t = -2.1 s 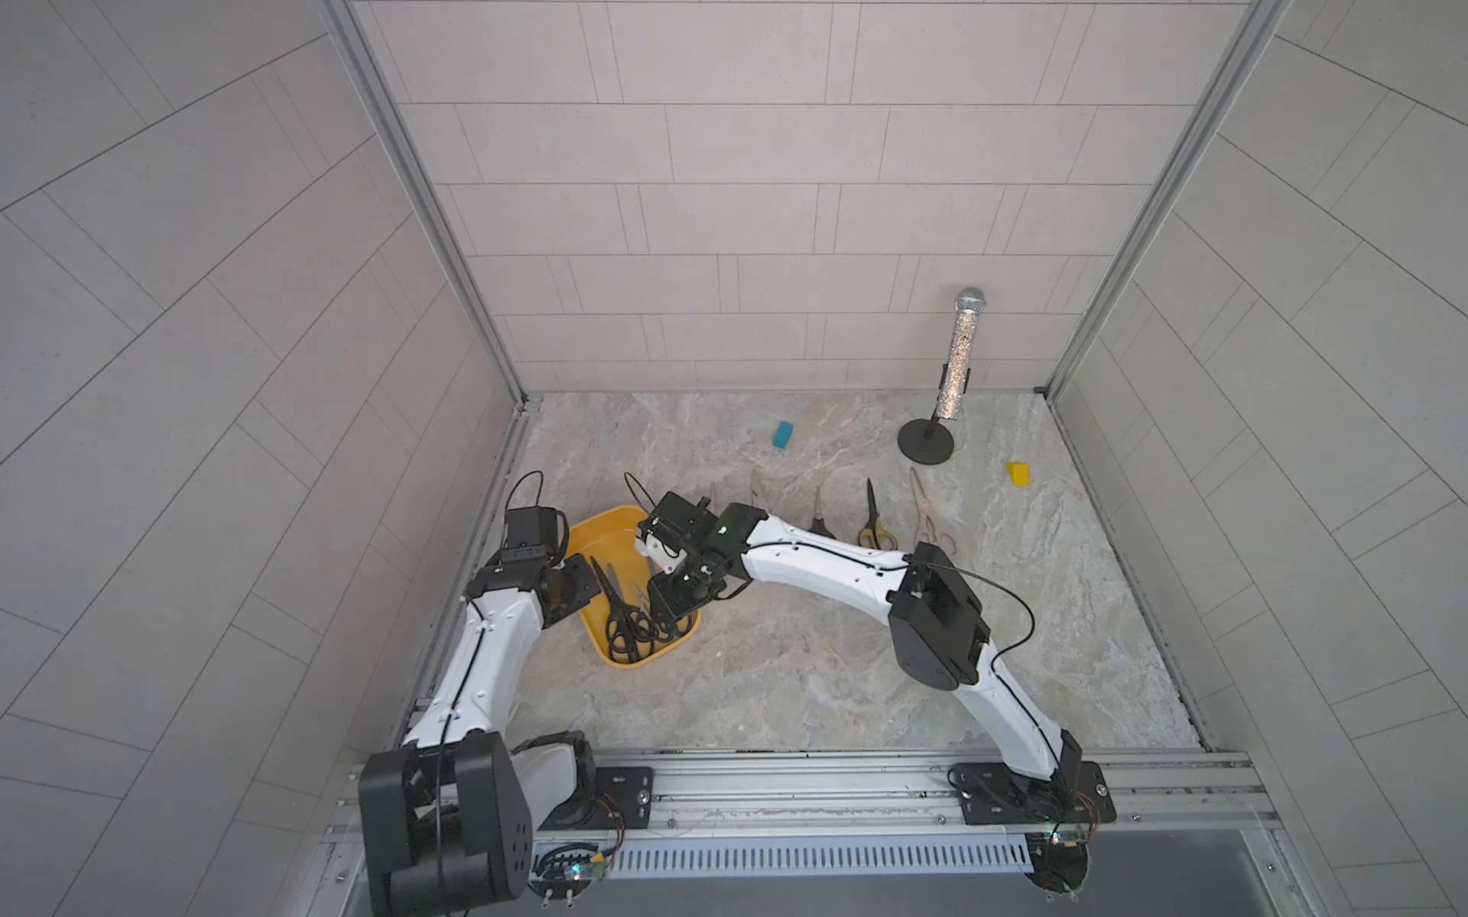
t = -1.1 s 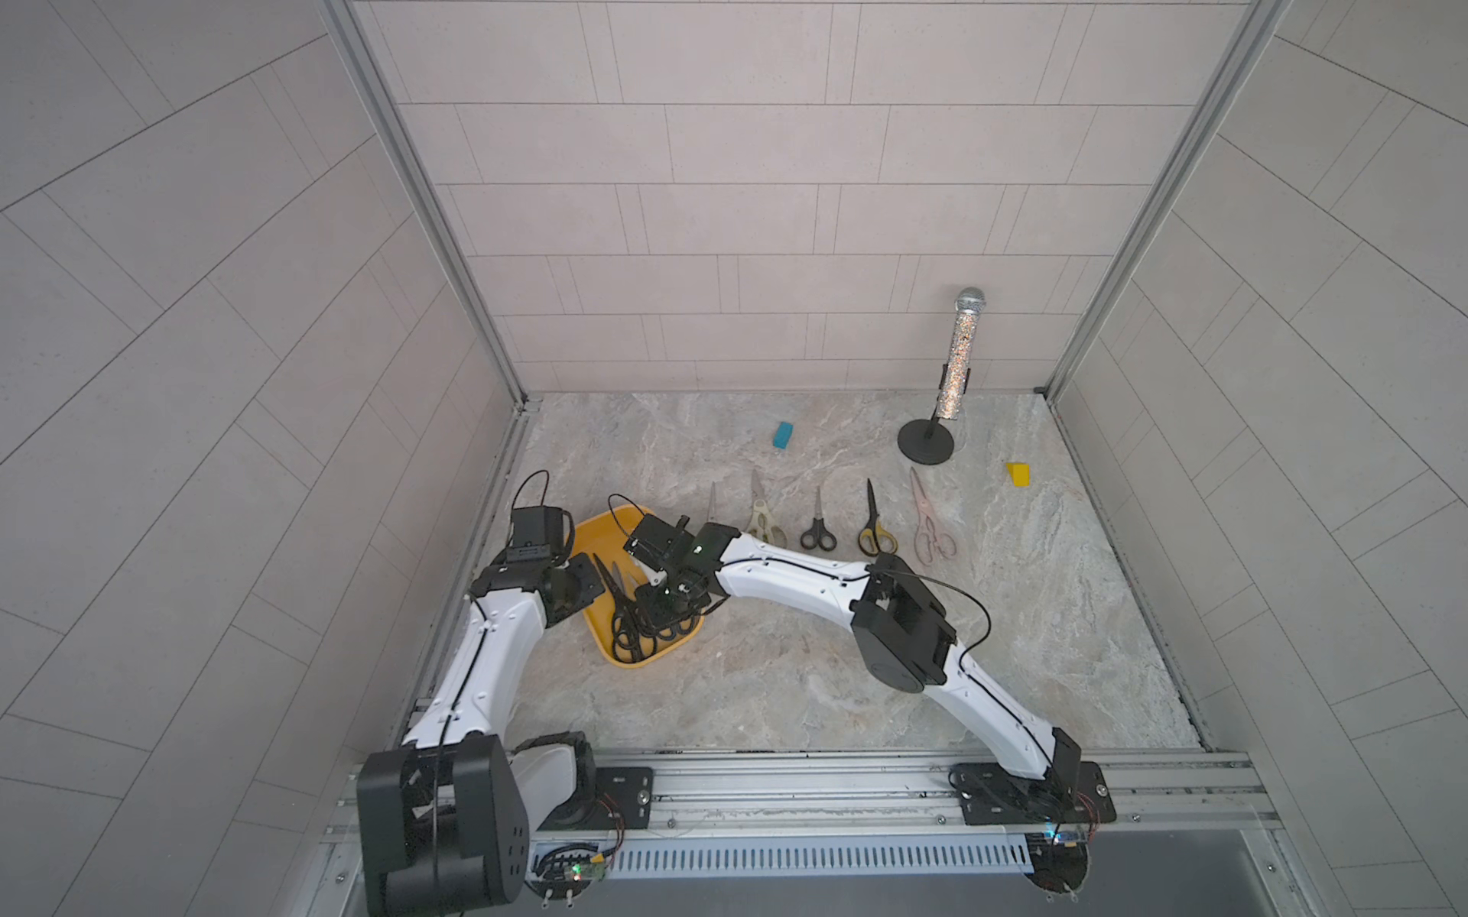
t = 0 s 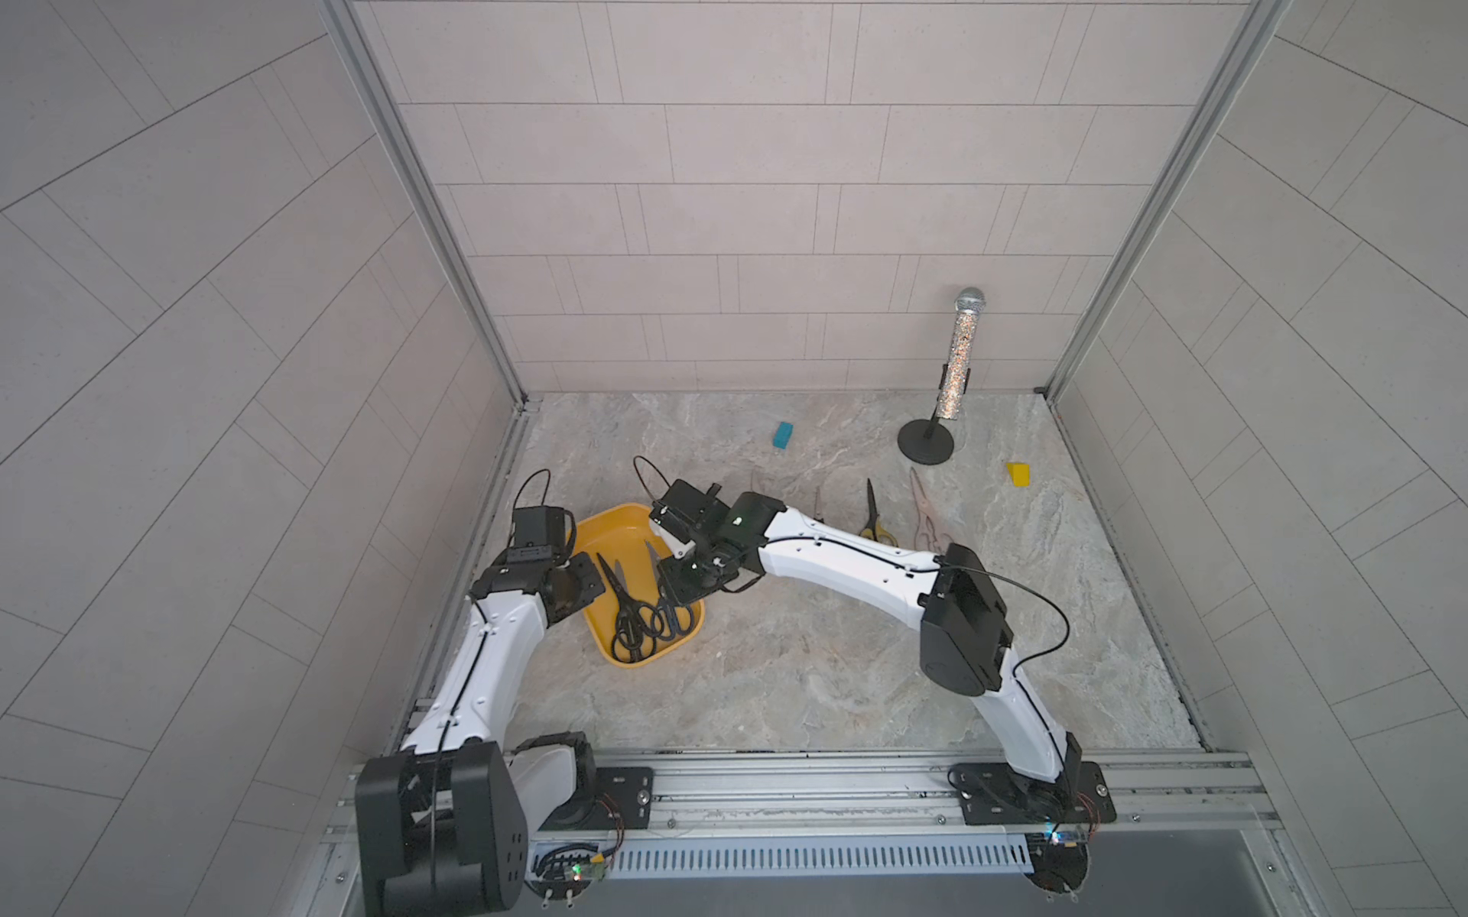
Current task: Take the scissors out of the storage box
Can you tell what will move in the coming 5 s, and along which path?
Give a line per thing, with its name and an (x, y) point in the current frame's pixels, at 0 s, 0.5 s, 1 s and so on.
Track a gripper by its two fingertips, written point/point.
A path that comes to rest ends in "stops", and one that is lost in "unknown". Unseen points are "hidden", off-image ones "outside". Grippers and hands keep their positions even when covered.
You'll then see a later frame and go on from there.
small black-handled scissors: (681, 571) (823, 575) (939, 585) (952, 616) (952, 624) (952, 624) (952, 624) hidden hidden hidden hidden
right gripper: (674, 589)/(684, 594) (816, 589)/(826, 592) (932, 596)/(943, 598) (942, 622)/(956, 624) (940, 618)/(961, 620) (849, 600)/(870, 605) (715, 593)/(734, 601) (663, 611)/(681, 620) (651, 618)/(669, 627) (646, 619)/(660, 627) (654, 612)/(663, 616)

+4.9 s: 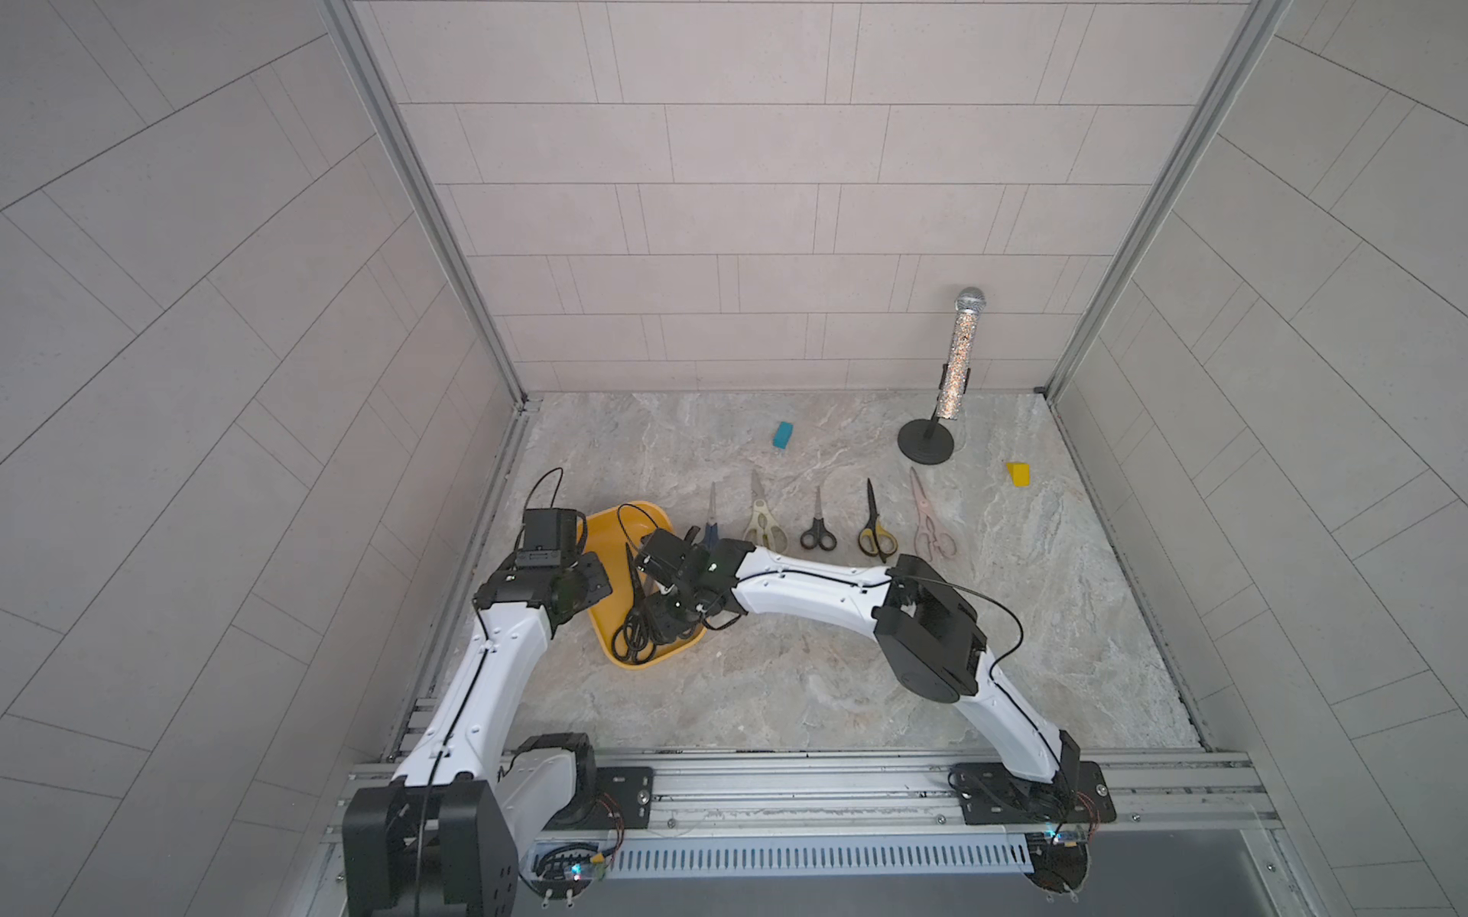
large all-black scissors: (638, 596) (656, 557) (821, 566) (891, 620) (892, 637) (892, 637) (892, 637) (892, 637) (892, 637) hidden (892, 637)
right gripper: (649, 619)/(658, 624) (674, 582)/(684, 587) (833, 594)/(842, 598) (902, 641)/(912, 644) (894, 643)/(907, 645) (857, 594)/(875, 598) (722, 585)/(741, 594) (662, 615)/(681, 622) (655, 623)/(673, 629) stops

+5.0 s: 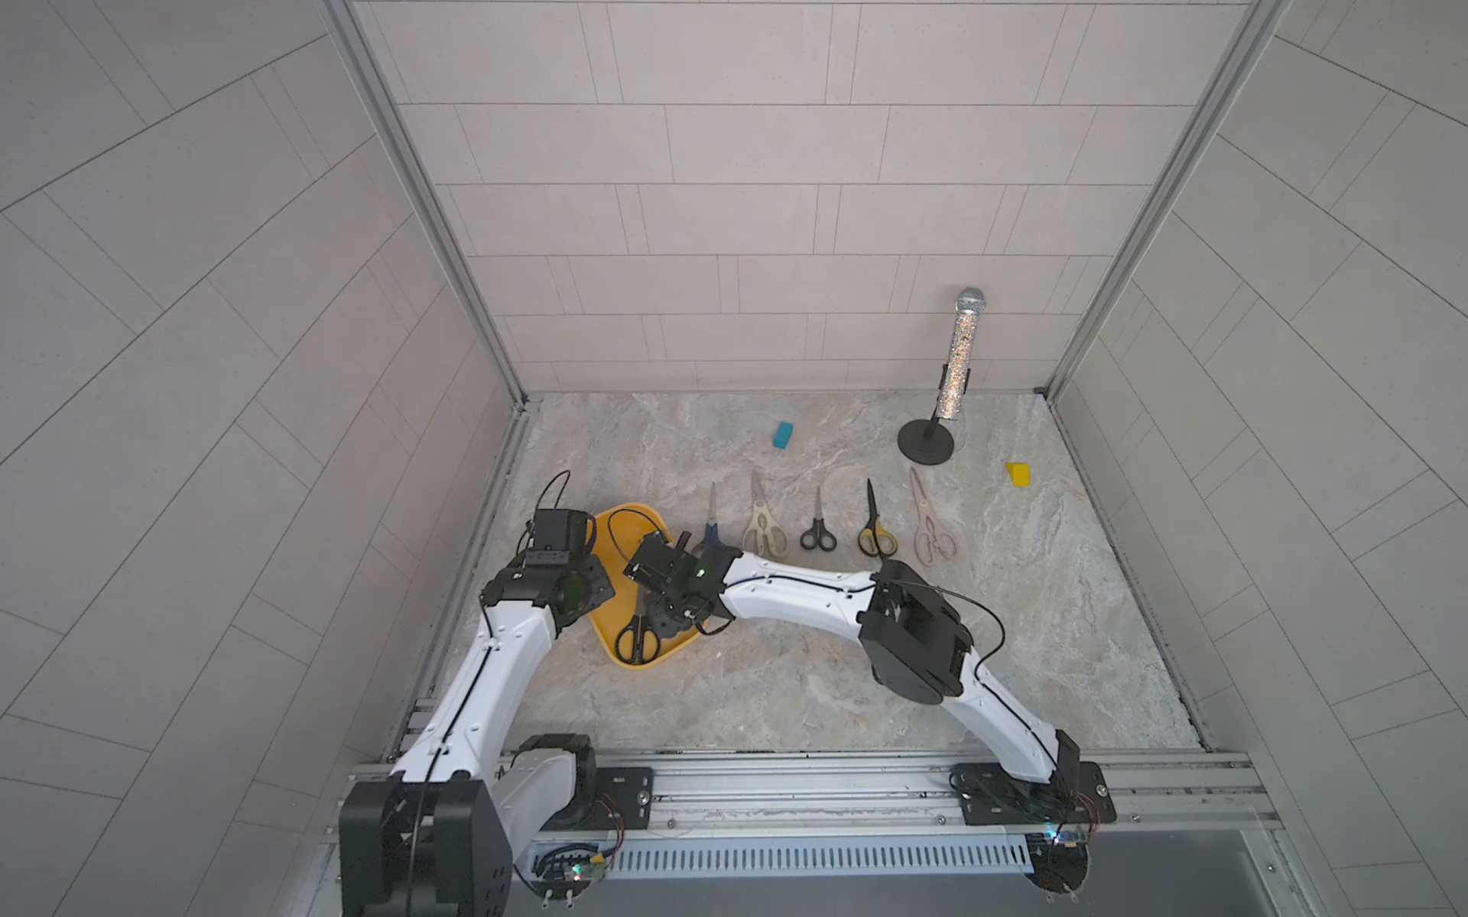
large blue-grey-handled scissors: (670, 594) (677, 582) (690, 557) (779, 581) (831, 611) (827, 628) stops
right gripper: (658, 621)/(667, 626) (665, 610)/(674, 614) (681, 585)/(690, 589) (770, 608)/(779, 612) (822, 635)/(831, 640) (816, 649)/(829, 654) (809, 624)/(828, 630) (730, 598)/(750, 606) (656, 635)/(674, 645) (650, 635)/(663, 643) (652, 624)/(661, 630)

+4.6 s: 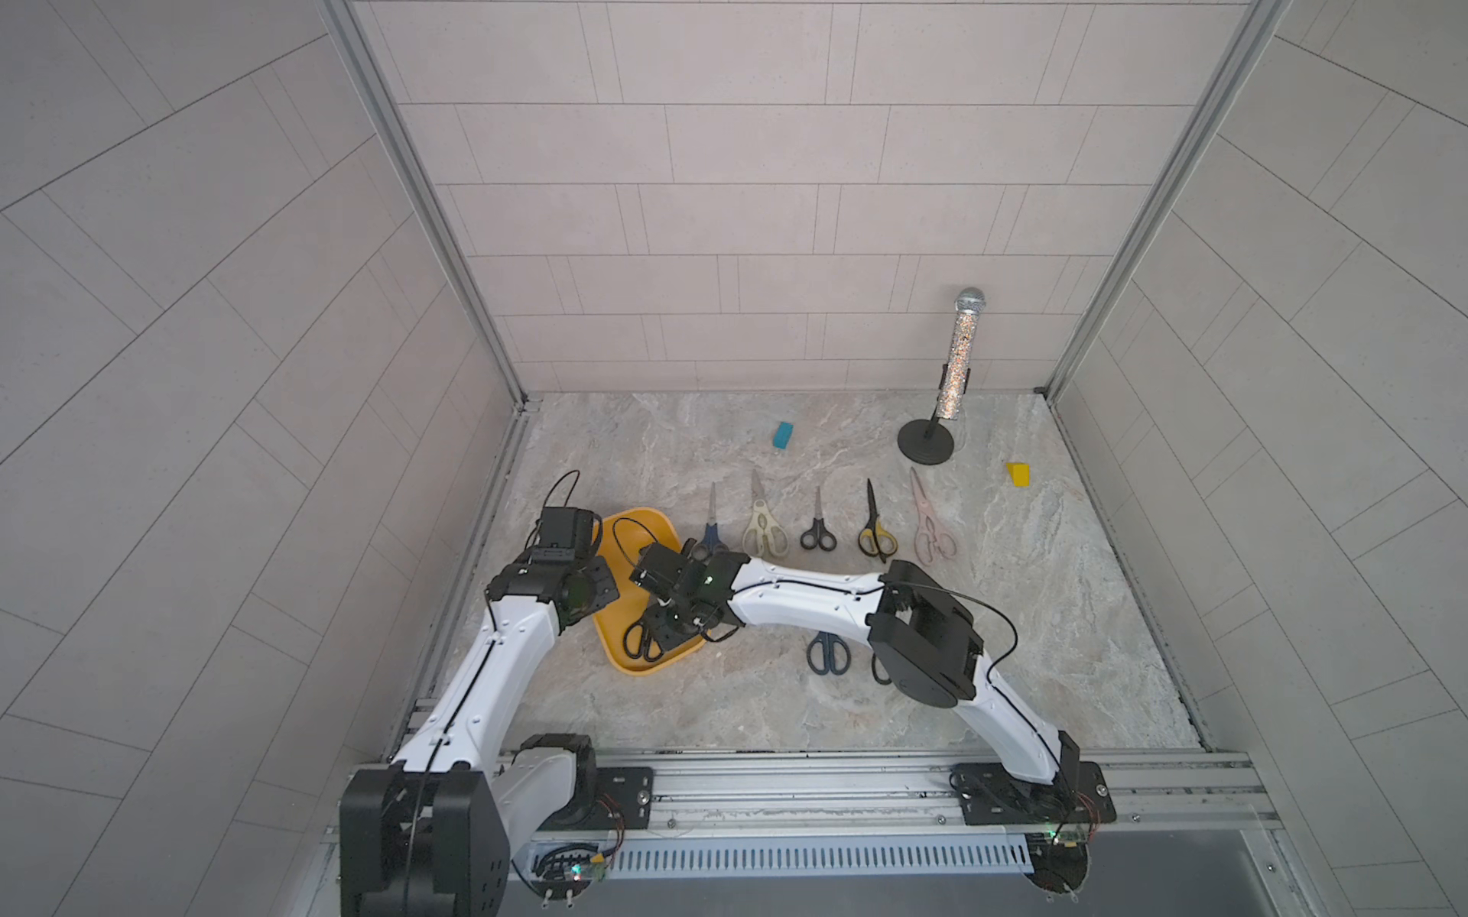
yellow storage box: (647, 589) (647, 589) (647, 589) (647, 589) (647, 589) (645, 589) (640, 589) (634, 589) (633, 589) (618, 600) (619, 590)
large black-handled scissors with silver blades: (649, 614) (647, 601) (645, 587) (651, 587) (664, 568) (747, 575) (789, 625) (779, 641) stops
right gripper: (654, 633)/(663, 640) (652, 622)/(661, 628) (650, 612)/(659, 617) (658, 612)/(667, 617) (680, 595)/(689, 600) (761, 604)/(770, 609) (788, 652)/(797, 657) (778, 666)/(790, 671) (769, 635)/(787, 646) (899, 568)/(922, 576) (966, 579)/(993, 582)

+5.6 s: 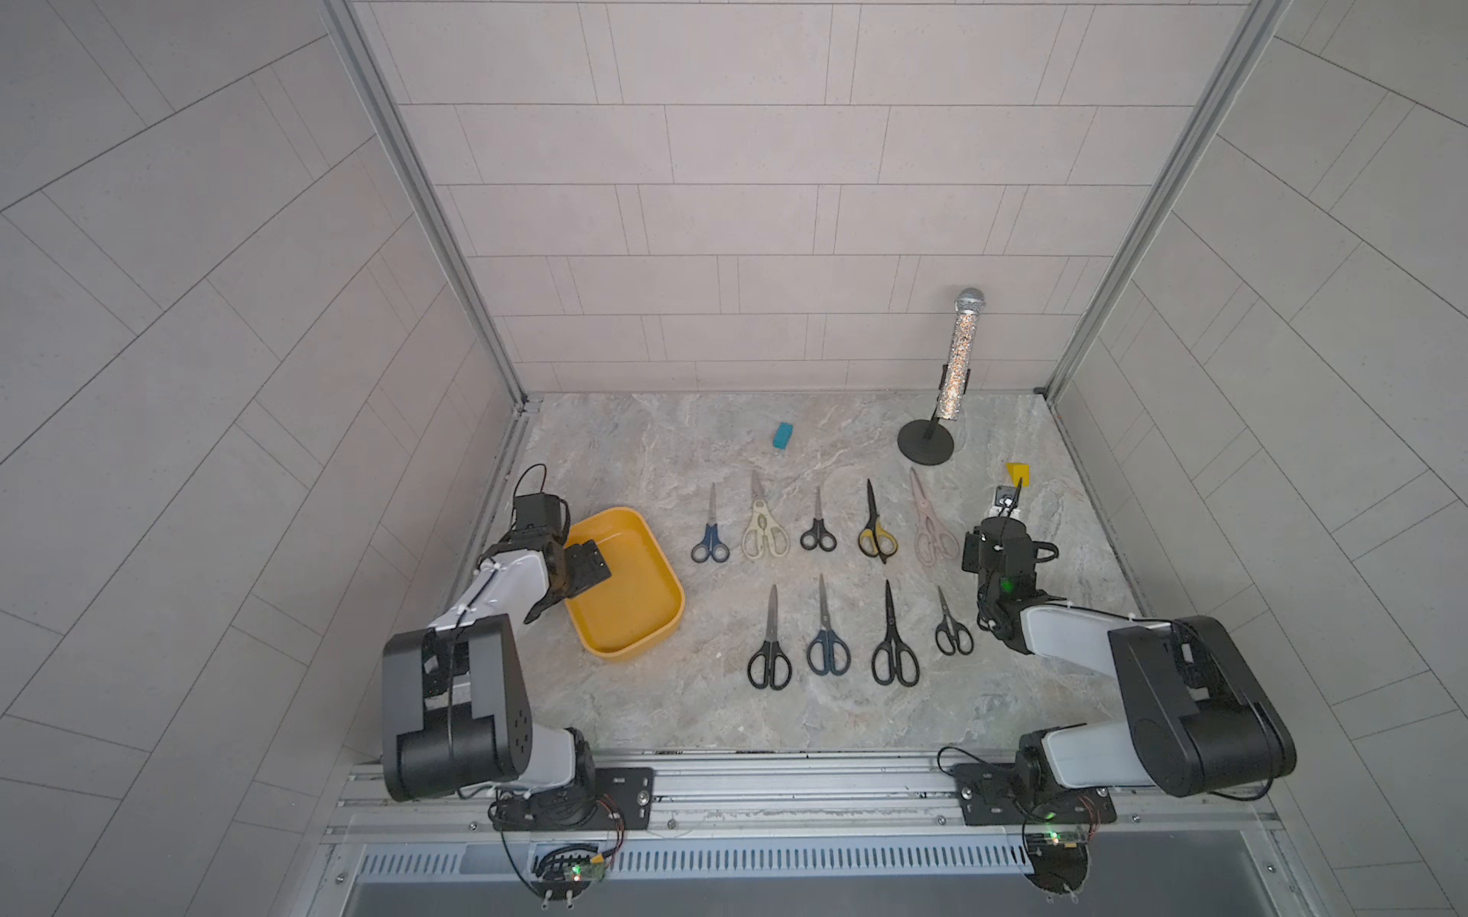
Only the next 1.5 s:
left gripper: (606, 569)/(571, 589) (604, 536)/(563, 542) (617, 516)/(567, 515) (629, 518)/(560, 523)

